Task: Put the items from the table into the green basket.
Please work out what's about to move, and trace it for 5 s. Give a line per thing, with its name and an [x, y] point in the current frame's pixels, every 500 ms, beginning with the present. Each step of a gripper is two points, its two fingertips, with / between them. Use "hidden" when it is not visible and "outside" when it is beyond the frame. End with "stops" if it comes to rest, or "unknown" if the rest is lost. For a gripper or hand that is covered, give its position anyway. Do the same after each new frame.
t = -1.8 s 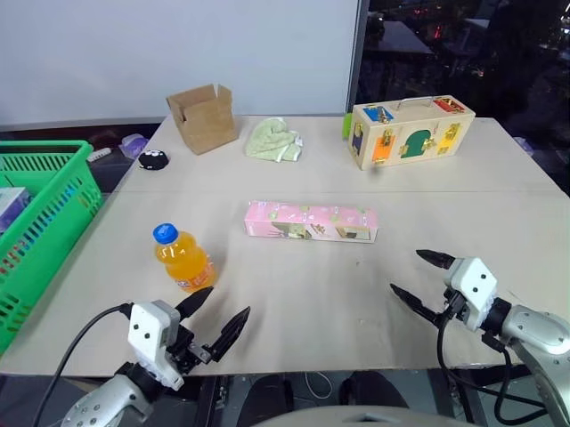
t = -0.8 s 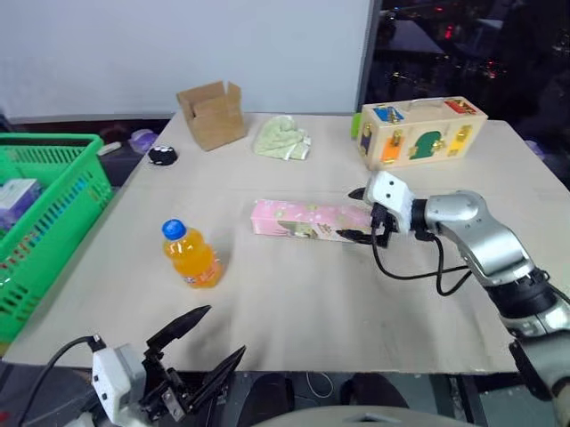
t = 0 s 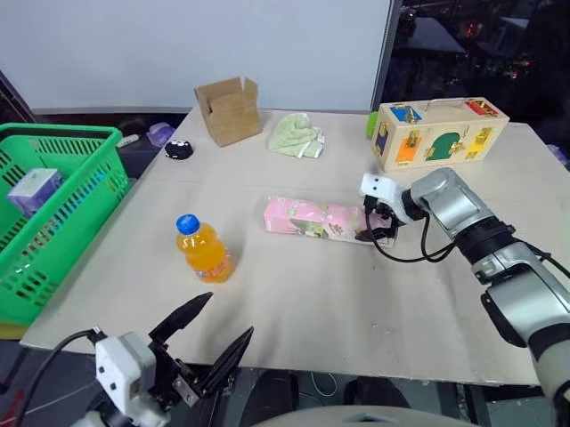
long pink box: [330, 221] [330, 213] [332, 209] [322, 198] [322, 184] [298, 189] [284, 178] [226, 147] [130, 160] [33, 172] [7, 180]
orange soda bottle: [205, 250] [202, 250] [206, 248] [196, 254] [187, 258] [189, 257] [189, 257] [194, 254] [218, 243] [243, 233] [239, 234]
left gripper: [213, 293]/[253, 326] [220, 213]/[256, 244] [251, 212]/[283, 237] [281, 192]/[308, 208] [286, 186]/[307, 203] [278, 175]/[309, 183] [264, 164]/[290, 168] [228, 136]/[250, 134] outside outside outside
right gripper: [361, 208]/[354, 237] [364, 205]/[359, 230] [367, 213]/[361, 236] [360, 228]/[353, 246] [358, 226]/[351, 243] [350, 236]/[341, 256] [351, 223]/[338, 256] [339, 206]/[327, 242] [290, 183]/[277, 228] [241, 161]/[226, 214] [237, 131]/[209, 176]

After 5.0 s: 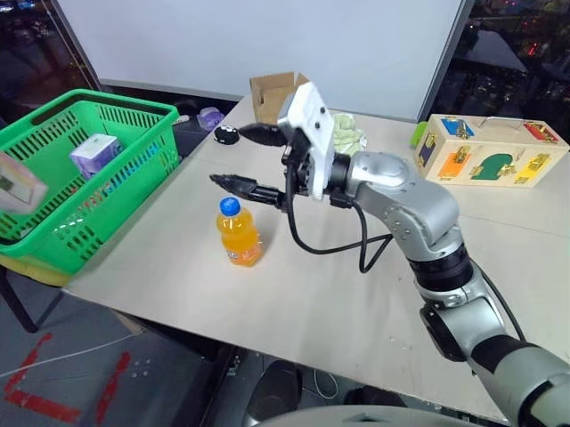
long pink box: [7, 180] [4, 203] [13, 213] [28, 222] hidden hidden hidden hidden [37, 236] [41, 232] [26, 212]
orange soda bottle: [239, 234] [220, 240] [208, 243] [205, 246] [203, 252] [200, 252] [199, 249] [164, 220] hidden hidden [11, 280]
left gripper: outside outside outside [4, 145]/[18, 148] [105, 187]/[132, 206] [163, 222]/[196, 247] [182, 232]/[210, 250] [154, 207]/[181, 218] outside outside outside
right gripper: [237, 131]/[209, 176] [252, 133]/[228, 180] [261, 135]/[239, 184] [262, 135]/[241, 186] [301, 164]/[285, 213] [321, 181]/[307, 229] [320, 186]/[309, 236] [288, 162]/[278, 217] [244, 127]/[234, 184] [246, 119]/[232, 171] [261, 119]/[244, 168]

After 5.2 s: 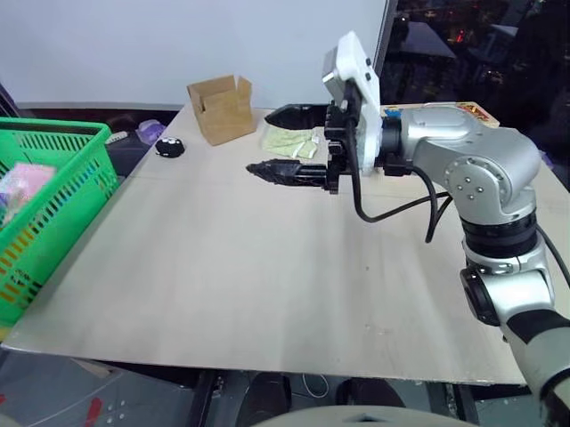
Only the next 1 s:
orange soda bottle: [11, 280] [13, 286] [6, 301]
left gripper: outside [77, 157]/[120, 164] [228, 193]/[261, 206]
right gripper: [264, 118]/[246, 167] [277, 125]/[258, 174] [385, 177]/[353, 203]

